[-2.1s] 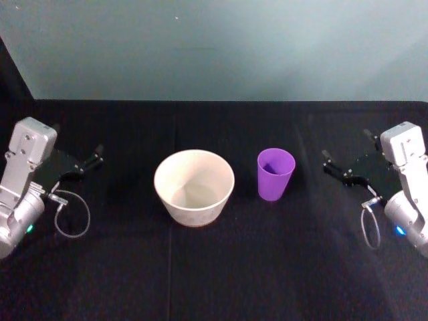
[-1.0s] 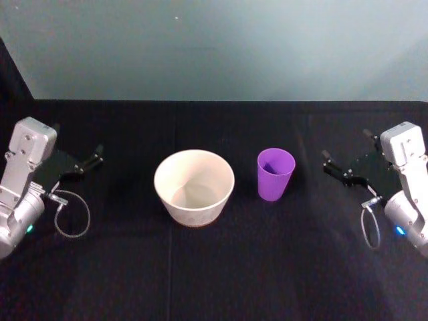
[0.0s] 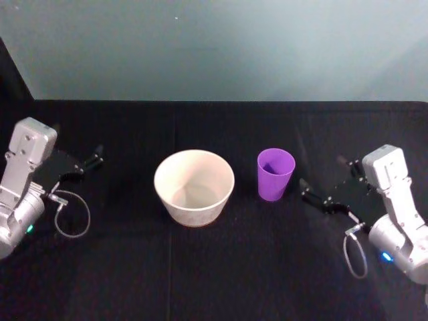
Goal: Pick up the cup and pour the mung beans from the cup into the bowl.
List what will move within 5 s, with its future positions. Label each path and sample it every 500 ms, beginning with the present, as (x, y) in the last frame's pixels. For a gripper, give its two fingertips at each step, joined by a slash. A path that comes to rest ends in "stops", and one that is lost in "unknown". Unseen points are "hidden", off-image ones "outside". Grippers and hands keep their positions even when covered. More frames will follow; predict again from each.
purple cup: (275, 174) (275, 174) (275, 174) (275, 174) (274, 172) (274, 171) (274, 160) (273, 149) (273, 142) (273, 138) (273, 138)
robot's right gripper: (304, 183)/(340, 161) (274, 192)/(307, 170) (262, 185)/(295, 164) (259, 180)/(291, 160) (252, 176)/(284, 156) (253, 174)/(280, 156) (254, 165)/(278, 150) (251, 144)/(276, 127) (251, 140)/(277, 122) stops

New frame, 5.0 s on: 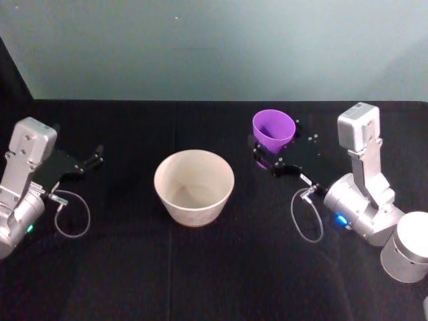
purple cup: (273, 138) (273, 138) (273, 138) (273, 138) (273, 138) (273, 138) (265, 137) (257, 136) (243, 135) (229, 140) (224, 144)
robot's right gripper: (251, 140)/(276, 122) (251, 140)/(276, 122) (251, 140)/(276, 122) (251, 140)/(276, 122) (251, 140)/(276, 122) (251, 140)/(276, 122) (250, 140)/(276, 121) (241, 147)/(263, 121) (232, 147)/(249, 118) (219, 155)/(227, 123) (212, 158)/(213, 126)

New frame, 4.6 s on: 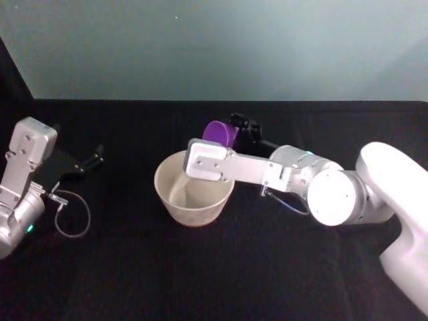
purple cup: (227, 142) (223, 145) (219, 148) (216, 151) (215, 152) (214, 152) (214, 152) (214, 152) (212, 151) stops
mung beans: hidden hidden hidden hidden (202, 165) (201, 170) (200, 177) (198, 184) (196, 189) (195, 191) (194, 192)
robot's right gripper: (218, 156)/(224, 124) (212, 159)/(211, 127) (210, 163)/(206, 132) (210, 163)/(203, 134) (209, 165)/(200, 136) (209, 165)/(199, 137) (209, 165)/(198, 138) (210, 165)/(199, 137) (207, 164)/(196, 137) stops

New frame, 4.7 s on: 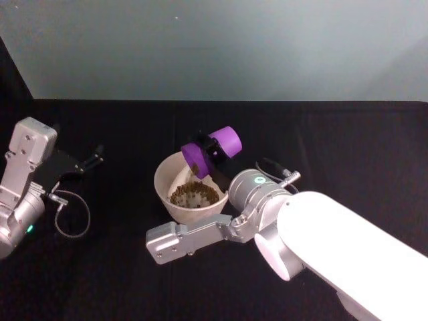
purple cup: (211, 151) (211, 150) (211, 149) (210, 148) (225, 133) (250, 113) (270, 114) (270, 146) (270, 148) (270, 146) (273, 153)
robot's right gripper: (207, 164)/(194, 138) (210, 163)/(194, 139) (211, 161)/(193, 139) (211, 158)/(191, 137) (215, 143)/(206, 115) (236, 122)/(253, 90) (253, 123)/(279, 100) (250, 150)/(274, 132) (250, 152)/(273, 134) (250, 151)/(273, 132) (255, 157)/(278, 140)

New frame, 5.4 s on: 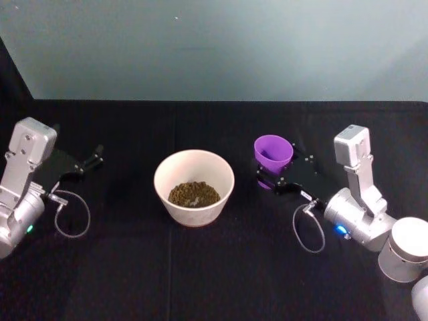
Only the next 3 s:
purple cup: (272, 160) (269, 166) stops
robot's right gripper: (253, 163)/(275, 146) (250, 166)/(272, 149) (248, 161)/(279, 137) (280, 134)/(315, 113) (312, 150)/(349, 137) (309, 160)/(345, 146) (309, 159)/(345, 146)

